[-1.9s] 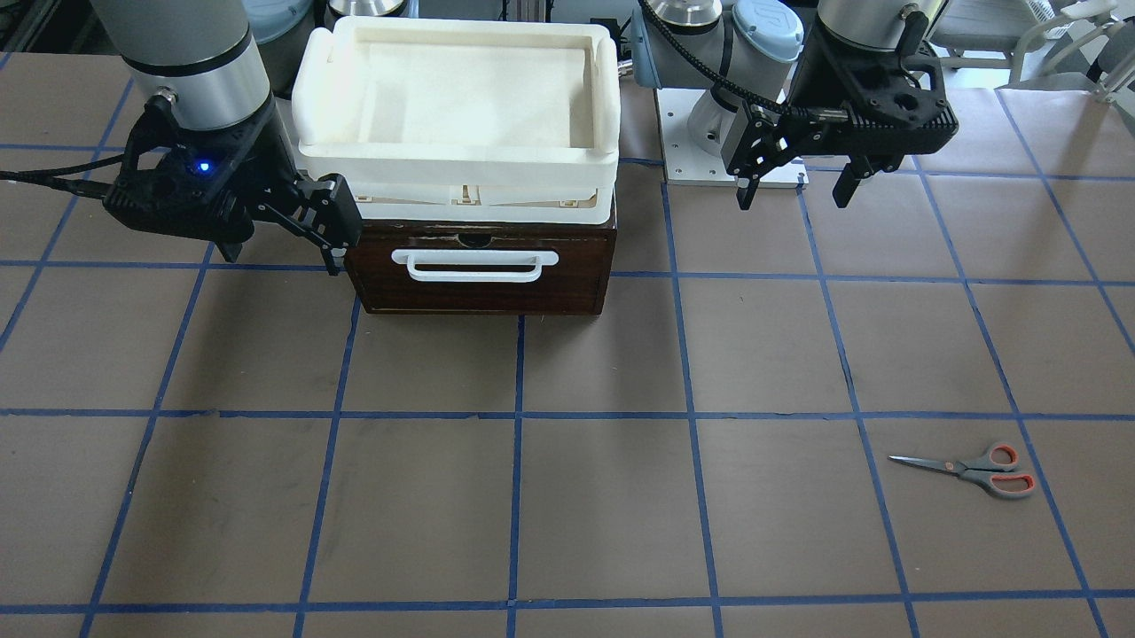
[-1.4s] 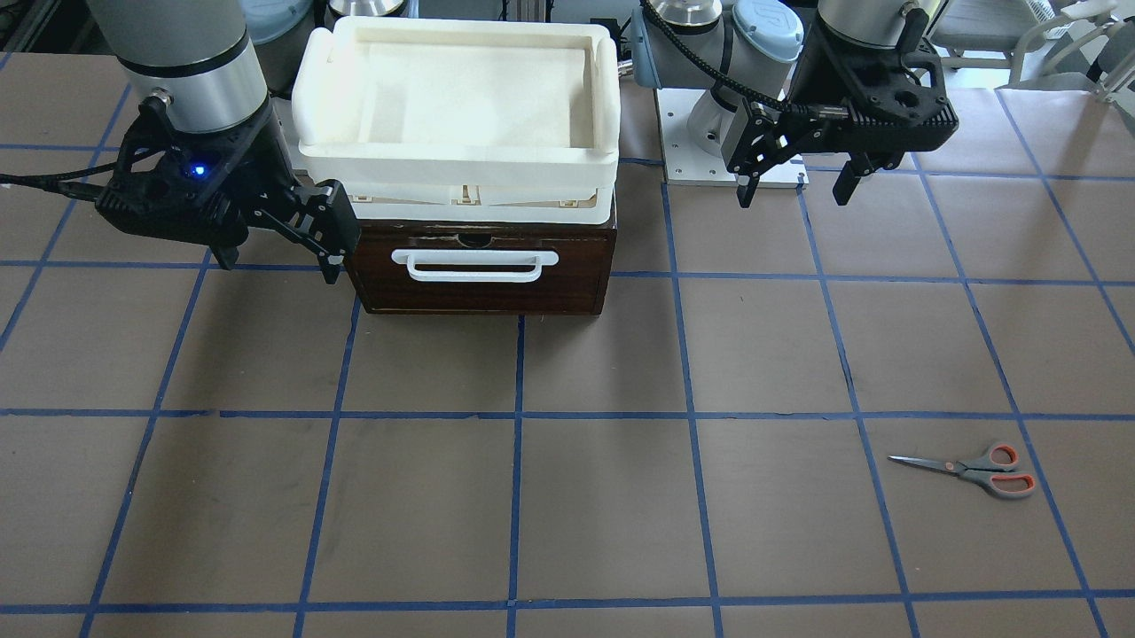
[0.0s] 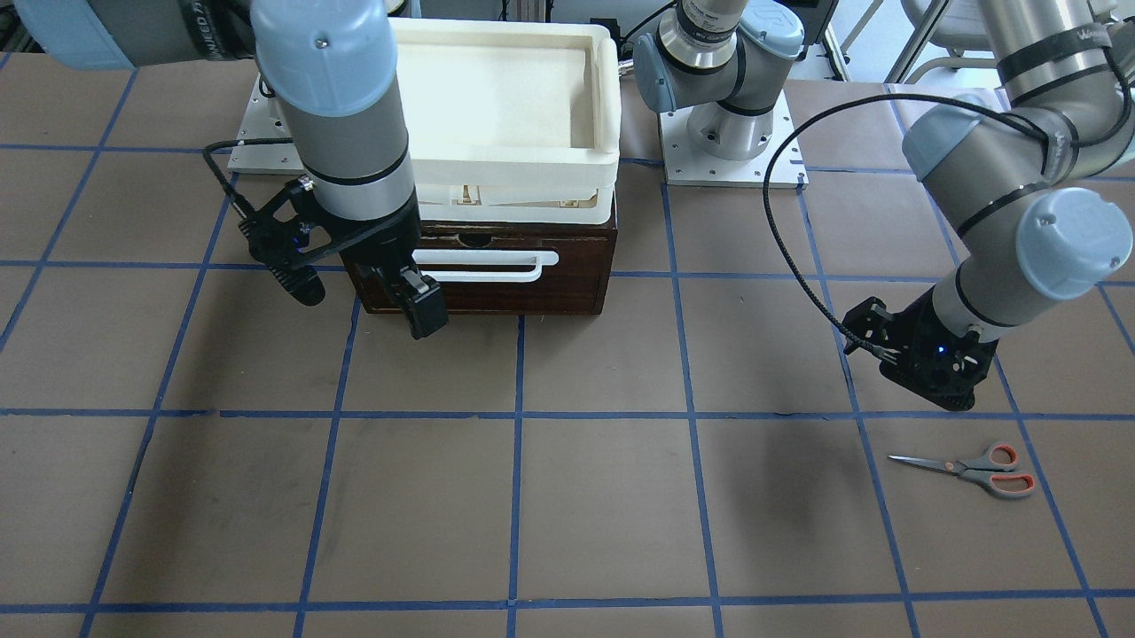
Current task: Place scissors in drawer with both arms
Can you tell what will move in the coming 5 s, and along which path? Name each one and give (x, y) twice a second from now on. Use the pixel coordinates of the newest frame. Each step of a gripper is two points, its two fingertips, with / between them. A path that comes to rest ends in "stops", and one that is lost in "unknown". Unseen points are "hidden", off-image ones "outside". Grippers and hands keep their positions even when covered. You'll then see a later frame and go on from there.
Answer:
robot's left gripper: (913, 381)/(848, 348) (925, 446)/(879, 395) (958, 477)/(937, 416) (983, 506)/(974, 445) (991, 513)/(977, 452) (988, 508)/(973, 450) (983, 510)/(967, 454) (988, 504)/(972, 453) (980, 498)/(964, 448) (975, 497)/(958, 446) (971, 494)/(957, 448)
robot's right gripper: (419, 334)/(372, 276) (455, 347)/(425, 282) (472, 348)/(450, 281) (476, 344)/(456, 278) (477, 344)/(459, 278) (476, 336)/(458, 270) (480, 338)/(464, 272) (481, 338)/(467, 272) stops

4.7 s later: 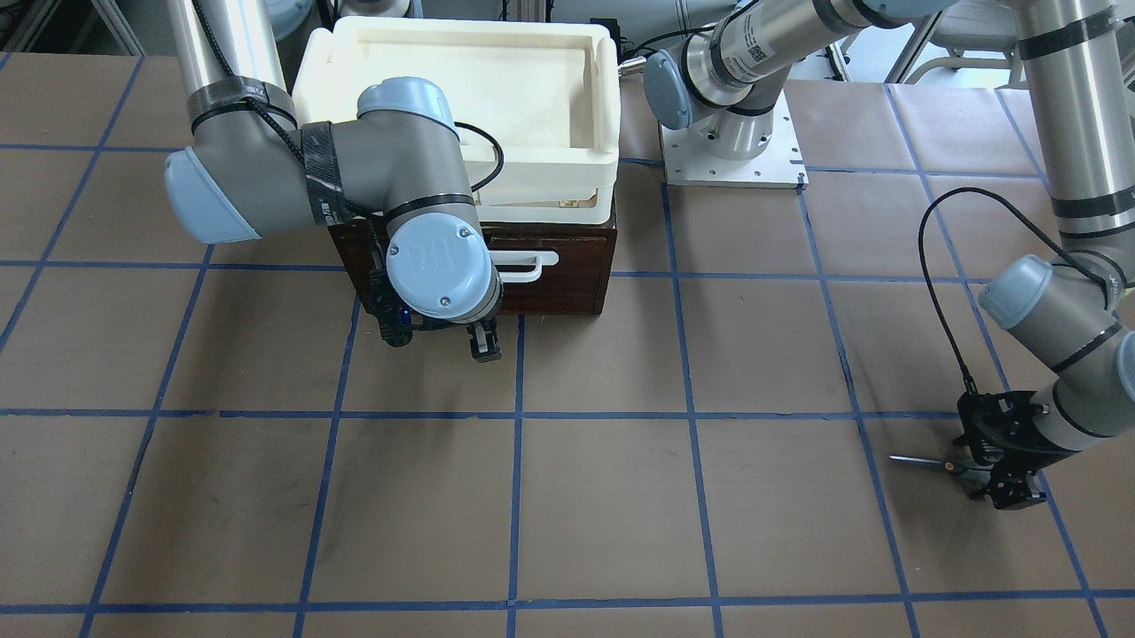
orange-handled scissors: (974, 468) (974, 469) (975, 469) (980, 455) (990, 426) (974, 376) (937, 310) (845, 258) (823, 245) (820, 244) (811, 243)
wooden drawer with white handle: (481, 241) (481, 244) (481, 247) (481, 249) (481, 251) (480, 254) (479, 258) (479, 264) (478, 268) stops
robot's left gripper: (974, 496)/(958, 446) (970, 491)/(958, 451) (967, 482)/(960, 461) (978, 481)/(970, 459) (995, 441)/(987, 418) (992, 372)/(980, 347) (905, 305)/(892, 280) (826, 263)/(814, 239) (825, 257)/(814, 232) (826, 257)/(814, 232) (805, 256)/(795, 231)
robot's right gripper: (488, 336)/(475, 271) (488, 341)/(475, 276) (492, 354)/(478, 289) (495, 364)/(481, 300) (497, 368)/(481, 304) (498, 374)/(480, 309) (500, 385)/(480, 321) (502, 395)/(482, 330) (501, 400)/(481, 335) (501, 404)/(478, 339) (502, 414)/(479, 348)

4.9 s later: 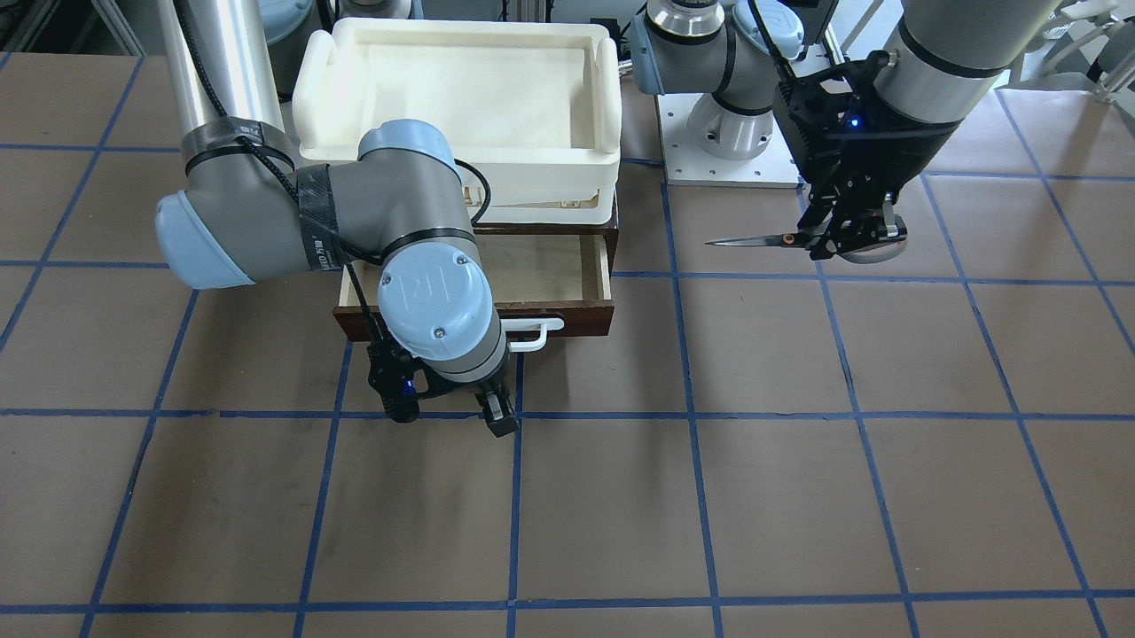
orange-handled scissors: (814, 243) (804, 243) (795, 243) stops
wooden drawer with white handle: (477, 275) (477, 278) (477, 281) (475, 286) (475, 291) (475, 296) (473, 301) (470, 307) stops
robot's left gripper: (815, 257)/(804, 232) (793, 256)/(784, 231) stops
robot's right gripper: (502, 412)/(479, 347) (503, 418)/(479, 352) (500, 422)/(476, 356) (501, 434)/(476, 368) (503, 444)/(478, 378) (503, 451)/(477, 384) (497, 459)/(470, 392) (487, 465)/(460, 397) (483, 469)/(455, 402) (483, 468)/(455, 401) (488, 460)/(459, 393)

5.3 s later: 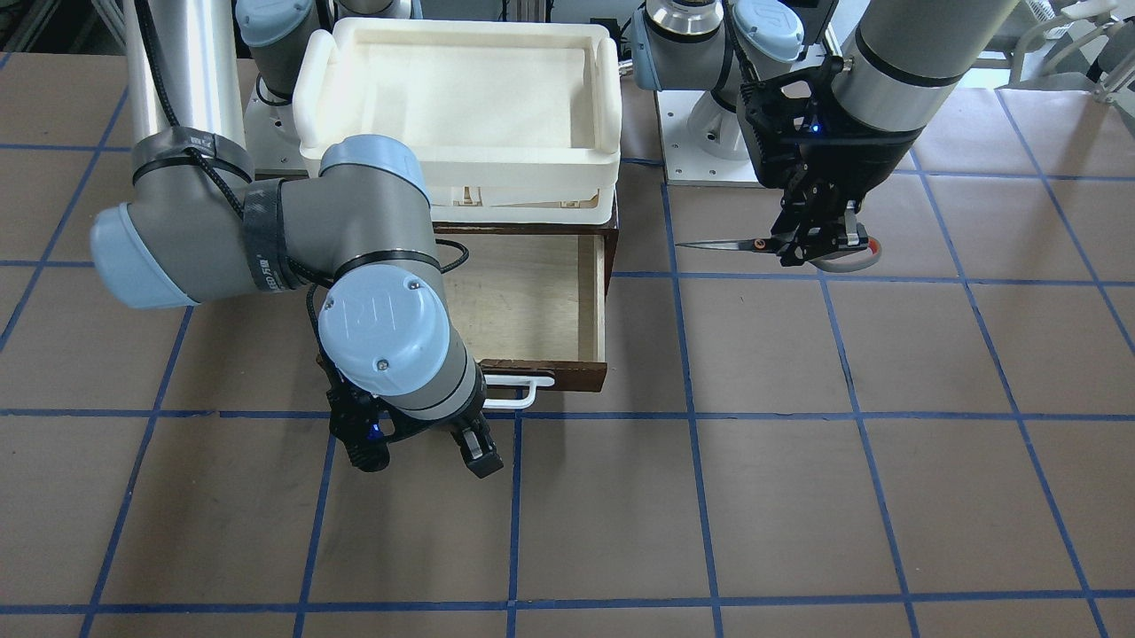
orange-handled scissors: (787, 248) (779, 256) (748, 262) (669, 267) (578, 281) (522, 284) (495, 277) (484, 280) (484, 289) (484, 298) (484, 299)
robot's left gripper: (787, 262)/(779, 237) (787, 263)/(778, 238) (750, 276)/(744, 250) (650, 278)/(648, 253) (559, 298)/(557, 274) (499, 299)/(499, 275) (484, 293)/(485, 269) (478, 290)/(480, 267) (475, 298)/(478, 258) (474, 307)/(478, 245) (483, 308)/(486, 244)
robot's right gripper: (485, 451)/(455, 384) (458, 432)/(406, 374) (360, 391)/(276, 359) (277, 342)/(173, 337) (266, 335)/(160, 334) (258, 336)/(151, 334) (266, 335)/(163, 334) (267, 335)/(164, 333) (270, 330)/(167, 329) (285, 309)/(185, 308) (290, 300)/(191, 299)

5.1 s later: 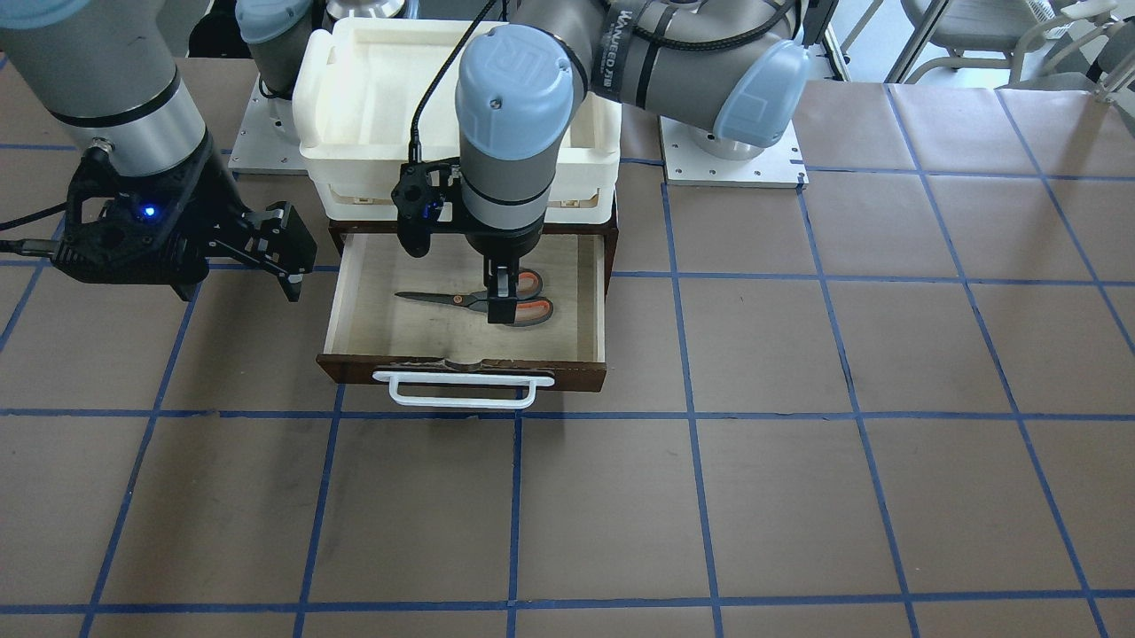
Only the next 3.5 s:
robot's left gripper: (498, 312)/(497, 246) (603, 302)/(573, 231) (768, 265)/(691, 213) (853, 231)/(753, 216) (840, 219)/(745, 216) (828, 219)/(735, 214) stops

